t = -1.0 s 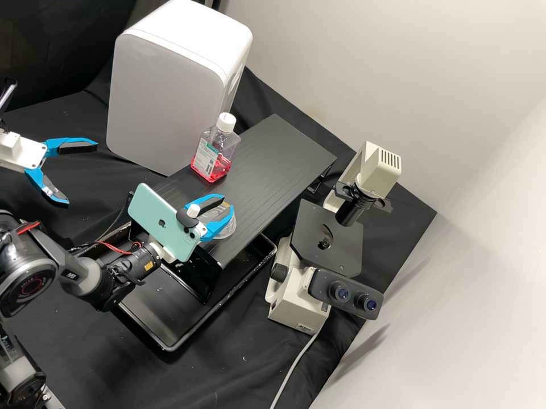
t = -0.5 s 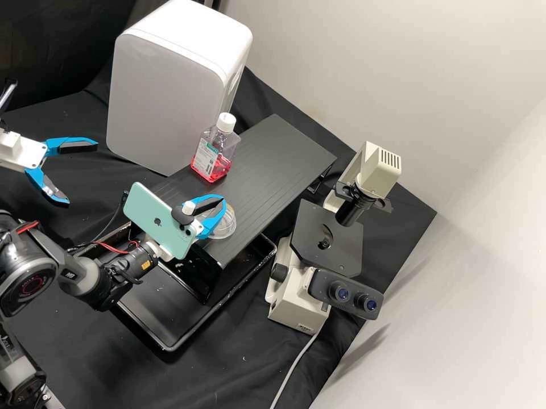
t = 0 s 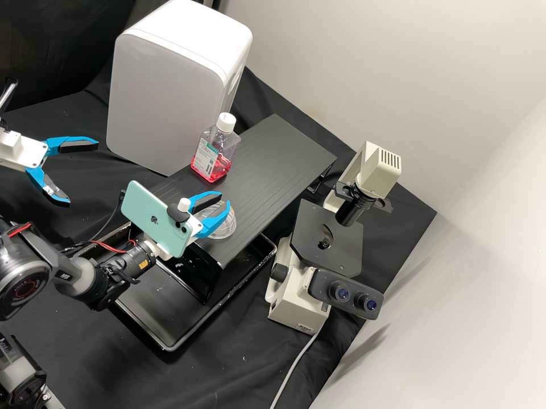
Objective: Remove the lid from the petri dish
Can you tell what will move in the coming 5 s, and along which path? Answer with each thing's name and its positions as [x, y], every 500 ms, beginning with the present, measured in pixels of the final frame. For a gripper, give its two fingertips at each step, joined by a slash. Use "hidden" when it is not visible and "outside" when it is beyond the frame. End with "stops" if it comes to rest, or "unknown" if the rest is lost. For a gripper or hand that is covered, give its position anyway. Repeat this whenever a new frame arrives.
robot's right gripper: [243, 227]/[190, 182] [242, 225]/[188, 179] [237, 225]/[183, 181] [234, 239]/[183, 196] [235, 239]/[184, 196] [227, 226]/[188, 197] [226, 225]/[187, 197] [227, 226]/[188, 198] [212, 208]/[169, 183] [210, 212]/[168, 188] [216, 219]/[160, 186]

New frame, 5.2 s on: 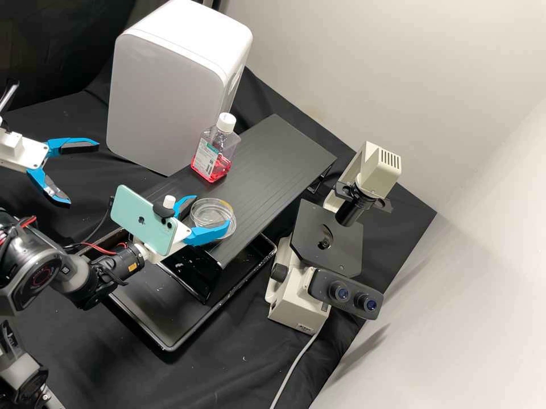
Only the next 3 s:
clear petri dish lid: [212, 215] [201, 204] [194, 198] [193, 200] [193, 202] [193, 203] [197, 205]
robot's right gripper: [227, 226]/[188, 198] [213, 209]/[171, 184] [210, 211]/[168, 187] [216, 219]/[160, 186] [223, 230]/[173, 190] [217, 236]/[166, 194] [214, 230]/[161, 192]

